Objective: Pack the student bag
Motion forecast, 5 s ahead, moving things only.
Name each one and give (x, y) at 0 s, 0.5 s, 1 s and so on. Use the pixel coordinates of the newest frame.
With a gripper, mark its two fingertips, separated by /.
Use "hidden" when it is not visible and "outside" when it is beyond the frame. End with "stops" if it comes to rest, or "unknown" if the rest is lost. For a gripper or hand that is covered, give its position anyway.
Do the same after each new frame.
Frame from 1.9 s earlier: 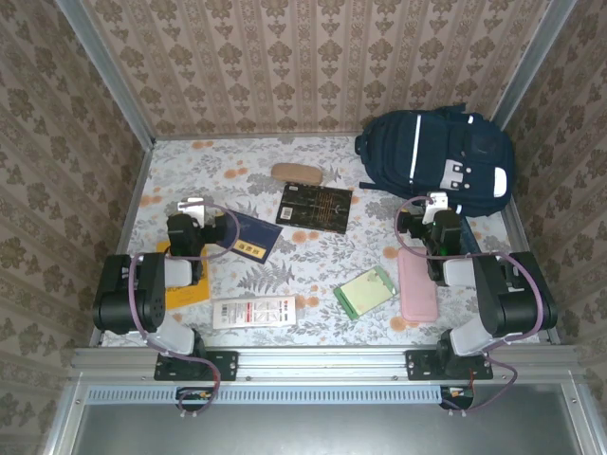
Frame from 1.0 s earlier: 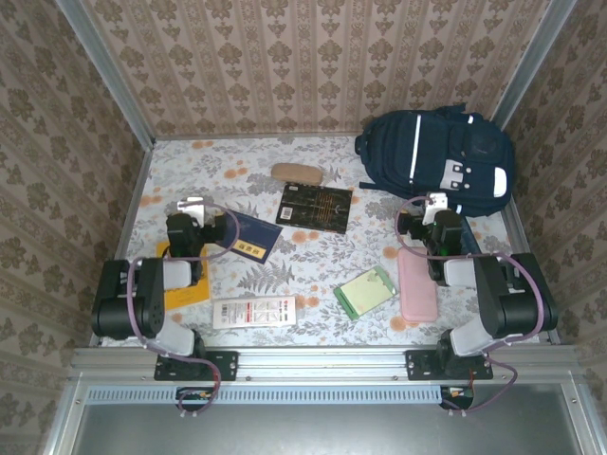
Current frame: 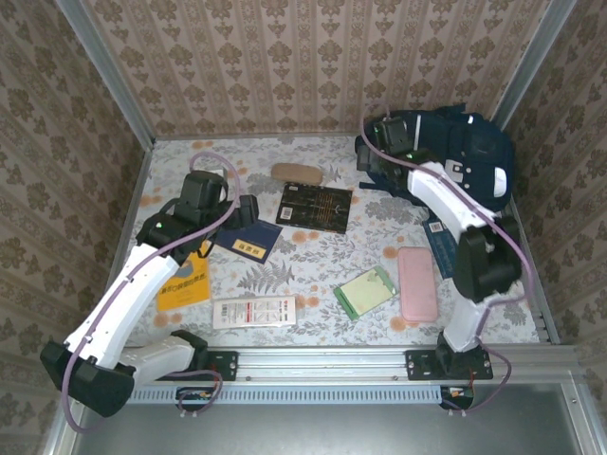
navy blue backpack: (436, 161) (436, 161) (439, 161) (400, 167) (372, 177) (361, 192) (350, 207) stops
robot's left gripper: (211, 208)/(249, 204) (219, 221)/(255, 215) (222, 219)/(257, 214) (224, 219)/(258, 214) (231, 213)/(265, 209) (262, 221)/(290, 213) (285, 222)/(299, 217) (294, 217)/(295, 217) (295, 216)/(296, 216) (294, 214)/(295, 214) (290, 209)/(292, 209)
robot's right gripper: (367, 157)/(401, 160) (393, 143)/(414, 147) (401, 157)/(402, 158) (393, 152)/(393, 152) (361, 178)/(362, 178) (352, 213)/(352, 213) (350, 217)/(350, 216) (348, 214)/(352, 209) (371, 205)/(388, 202) (344, 215)/(363, 211) (335, 215)/(336, 214)

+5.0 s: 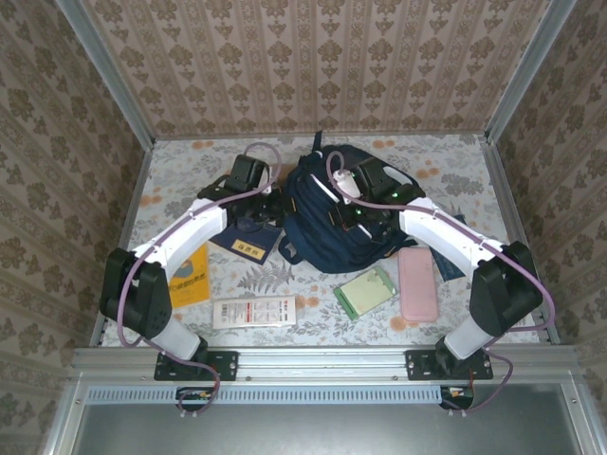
navy blue backpack: (347, 208) (339, 197) (332, 203) (306, 220) (299, 223) (299, 223) (299, 223) (298, 223) (299, 218) (302, 217) (305, 219)
tan glasses case: (290, 173) (288, 174) (285, 176) (244, 192) (227, 208) (226, 210) hidden hidden hidden hidden hidden
robot's left gripper: (291, 210)/(292, 209) (263, 195)/(281, 188) (241, 191)/(260, 183) (215, 180)/(233, 169) (227, 201)/(244, 188) (236, 229)/(253, 218) (223, 239)/(241, 229) (217, 241)/(235, 230) (221, 245)/(238, 235) (241, 249)/(259, 242) (249, 241)/(267, 238)
robot's right gripper: (335, 215)/(336, 214) (332, 191)/(333, 191) (320, 187)/(321, 186) (316, 201)/(316, 200) (335, 220)/(340, 199) (342, 200)/(357, 191) (291, 250)/(304, 227) (281, 259)/(288, 236) (288, 246)/(288, 245) (292, 221)/(293, 221) (298, 201)/(302, 198)

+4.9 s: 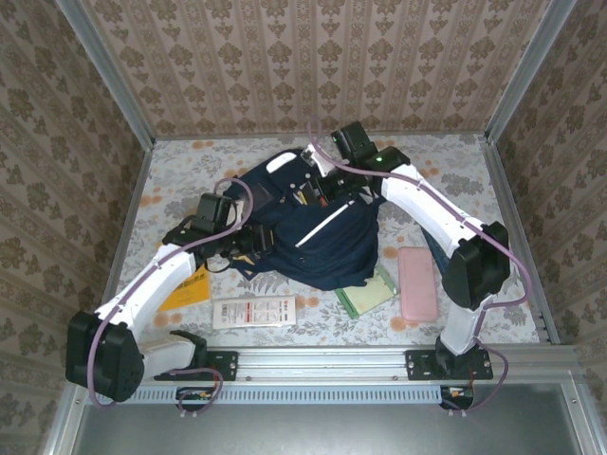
navy blue backpack: (305, 219) (303, 219) (305, 217) (307, 214) (311, 209) stops
robot's left gripper: (251, 243)/(269, 239) (215, 237)/(233, 230) (215, 243)/(232, 235) (214, 244)/(231, 236) (238, 232)/(259, 229) (258, 223)/(273, 221) (259, 226)/(272, 225) (256, 230)/(267, 230) (260, 232)/(272, 231) (266, 227)/(269, 227) (271, 230)/(271, 230)
robot's right gripper: (301, 199)/(301, 199) (286, 240)/(295, 226) (292, 253)/(299, 238) (301, 250)/(301, 250) (310, 216)/(311, 214) (316, 204)/(317, 203) (318, 201)/(319, 200) (318, 197)/(319, 197) stops

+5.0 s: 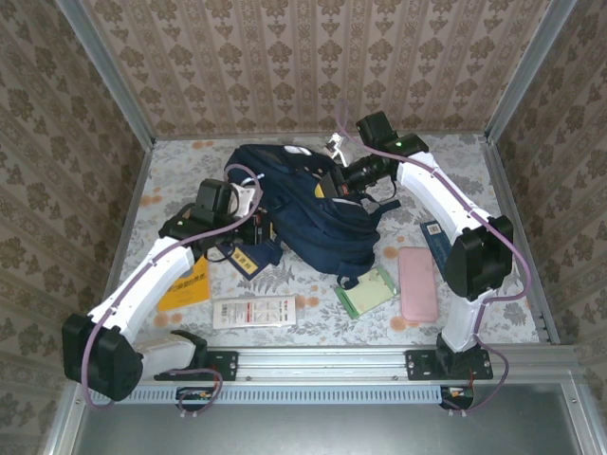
navy blue backpack: (309, 205) (309, 205) (310, 205) (310, 205) (311, 204) (313, 202) (315, 202) (317, 201) (318, 199) stops
robot's left gripper: (270, 230)/(271, 230) (293, 248)/(293, 248) (254, 222)/(267, 221) (256, 223)/(269, 222) (257, 219)/(270, 218) (264, 216)/(273, 215) (263, 217)/(274, 216) (271, 215)/(273, 215) (270, 217)/(278, 219) (254, 199)/(272, 200) (260, 201)/(270, 187)
robot's right gripper: (317, 193)/(318, 193) (317, 192)/(319, 191) (318, 191)/(319, 191) (318, 191)/(319, 191) (318, 190)/(319, 190) (319, 189)/(320, 189) (320, 188)/(321, 188) (322, 187)/(323, 187) (326, 187)/(327, 187) (338, 174)/(338, 175) (336, 171)/(337, 172)

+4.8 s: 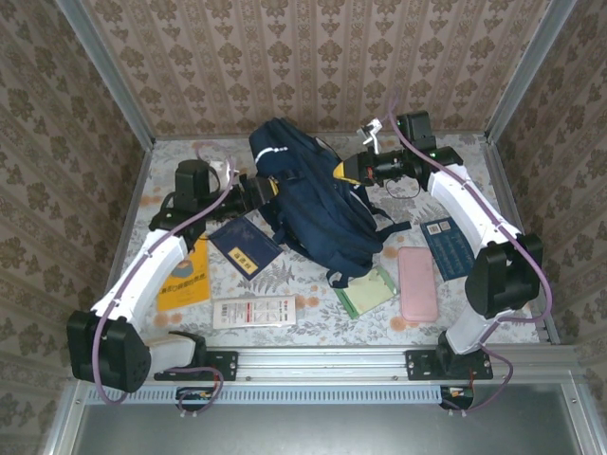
robot's left gripper: (261, 197)/(276, 189) (259, 189)/(263, 176) (260, 181)/(262, 170) (268, 179)/(270, 172) (267, 180)/(269, 172) (266, 178)/(268, 171) (267, 178)/(268, 174) (275, 189)/(276, 186) (292, 198)/(293, 195) (254, 209)/(265, 195) (261, 195)/(275, 188)

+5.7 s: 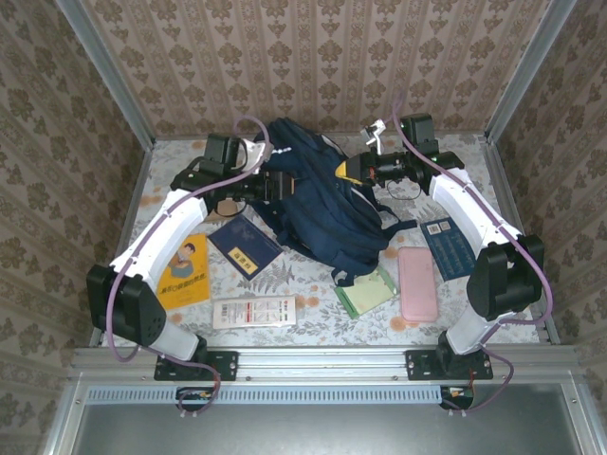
navy blue backpack: (322, 196) (322, 196) (323, 196) (323, 196) (325, 197) (328, 202) (330, 206) (323, 214) (300, 228) (293, 232) (303, 224)
tan glasses case: (213, 209) (213, 209) (213, 209) (213, 209) (213, 209) hidden hidden hidden hidden hidden (196, 217)
robot's left gripper: (277, 188)/(293, 187) (277, 187)/(293, 189) (281, 192)/(288, 194) (278, 193)/(285, 194) (281, 193)/(281, 193) (295, 210)/(295, 210) (308, 228)/(308, 228) (246, 189)/(264, 187) (212, 189)/(232, 184) (247, 216)/(271, 217) (281, 212)/(303, 229)
robot's right gripper: (337, 173)/(338, 173) (336, 172)/(337, 172) (336, 171)/(337, 171) (336, 170)/(336, 171) (337, 171)/(337, 172) (339, 175)/(339, 176) (337, 184)/(338, 184) (337, 202)/(339, 201) (312, 212)/(312, 210) (313, 223)/(313, 221) (339, 222)/(340, 211)

